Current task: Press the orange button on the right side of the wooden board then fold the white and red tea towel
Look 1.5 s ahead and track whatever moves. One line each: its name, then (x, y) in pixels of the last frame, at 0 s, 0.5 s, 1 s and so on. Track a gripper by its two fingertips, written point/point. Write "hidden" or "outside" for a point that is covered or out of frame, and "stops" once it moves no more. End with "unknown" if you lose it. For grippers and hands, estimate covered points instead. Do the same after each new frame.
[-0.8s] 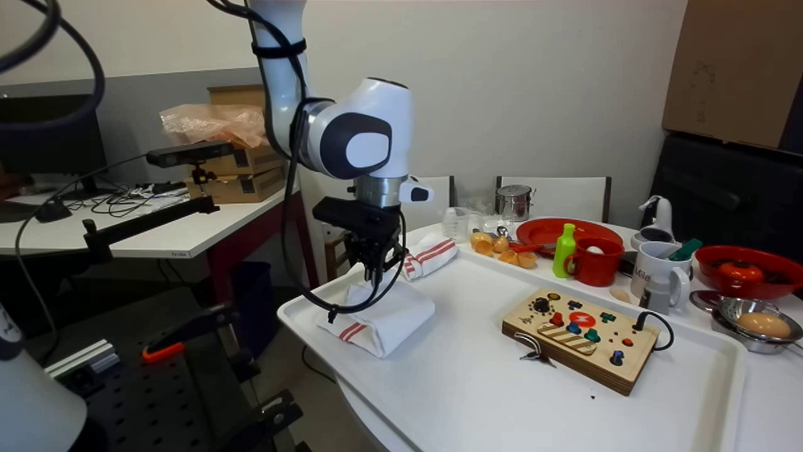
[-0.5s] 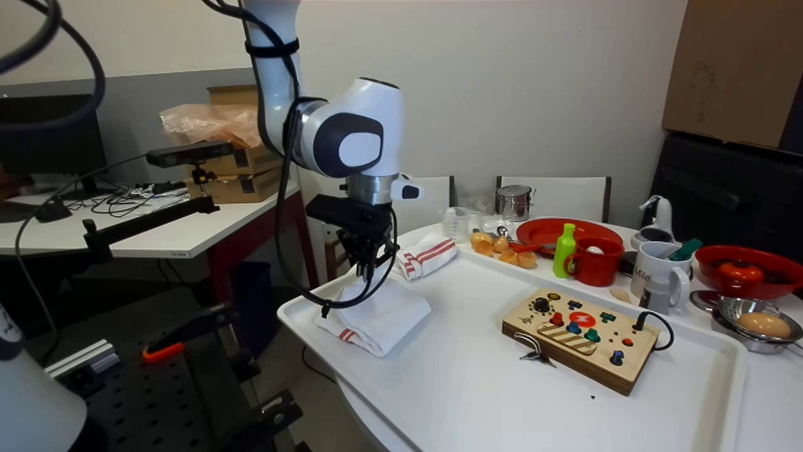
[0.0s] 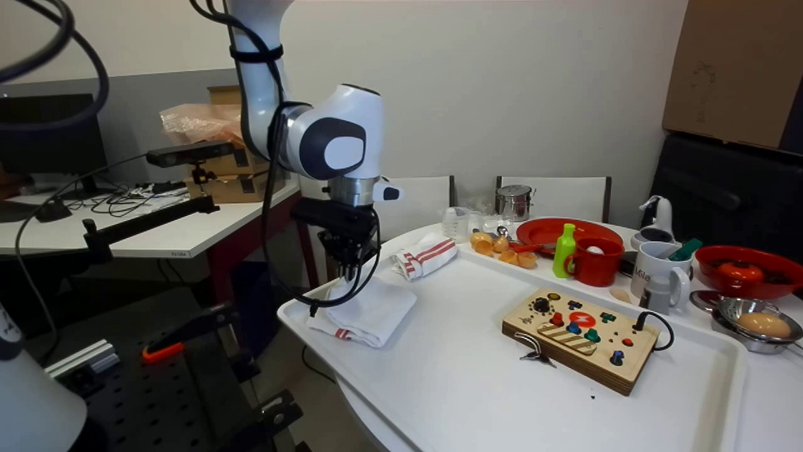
gripper: (349, 279)/(346, 278) (346, 284)/(333, 281) (363, 288)/(328, 280) (382, 296)/(344, 281)

